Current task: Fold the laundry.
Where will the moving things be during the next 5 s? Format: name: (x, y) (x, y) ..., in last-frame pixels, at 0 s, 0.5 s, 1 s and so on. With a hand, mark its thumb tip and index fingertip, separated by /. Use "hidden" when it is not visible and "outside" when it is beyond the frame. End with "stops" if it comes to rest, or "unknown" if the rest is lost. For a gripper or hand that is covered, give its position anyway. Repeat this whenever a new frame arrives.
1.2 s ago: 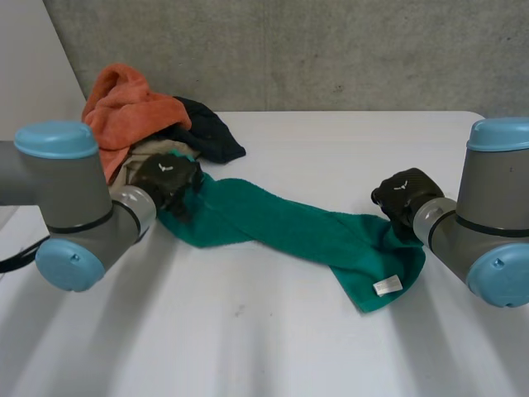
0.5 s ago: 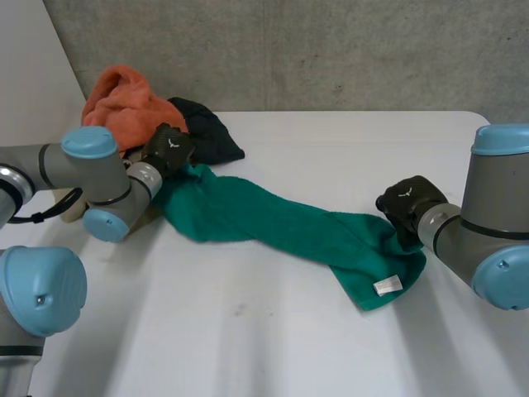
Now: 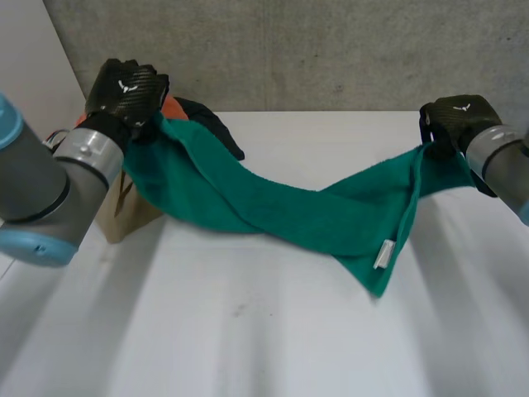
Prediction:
green towel: (293, 207) (283, 213) (283, 213) (280, 209) (279, 208) (278, 208) (318, 248) (298, 21) (304, 198) (304, 207) (304, 207)
left robot hand: (150, 135)/(163, 114) (147, 165)/(160, 139) (150, 161)/(161, 136) (145, 163)/(156, 138) (142, 164)/(152, 139) (139, 164)/(150, 138) (145, 235)/(157, 214) outside (151, 199)/(158, 182) (143, 199)/(150, 180) (145, 199)/(152, 180)
right robot hand: (438, 156)/(427, 143) (442, 213)/(421, 153) (412, 274)/(390, 222) (411, 252)/(396, 215) (401, 238)/(389, 204) (386, 231)/(375, 196) (436, 258)/(415, 237) outside (435, 224)/(419, 204) (447, 265)/(421, 235) (440, 273)/(417, 249)

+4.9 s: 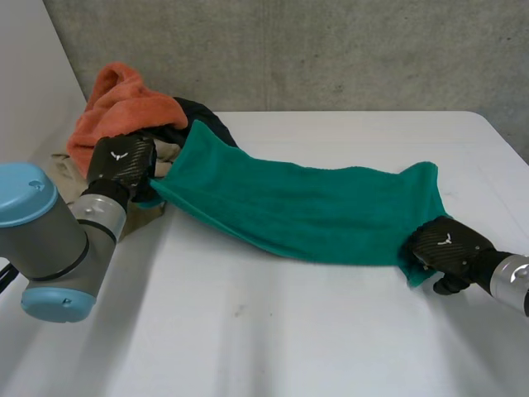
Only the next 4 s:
green towel: (304, 208) (303, 247) (295, 150) (276, 78) (260, 162) (256, 170) (260, 183) (297, 181) (314, 149)
left robot hand: (147, 198)/(154, 179) (129, 278)/(145, 252) outside outside (201, 182)/(217, 153) (198, 129)/(223, 95) (141, 102)/(164, 70) (113, 116)/(125, 89) (136, 65)/(146, 41)
right robot hand: (438, 288)/(411, 261) (491, 285)/(470, 266) outside outside (437, 236)/(421, 181) (362, 237)/(356, 184) (421, 197)/(417, 176) (527, 115)/(520, 99) (527, 74)/(522, 60)

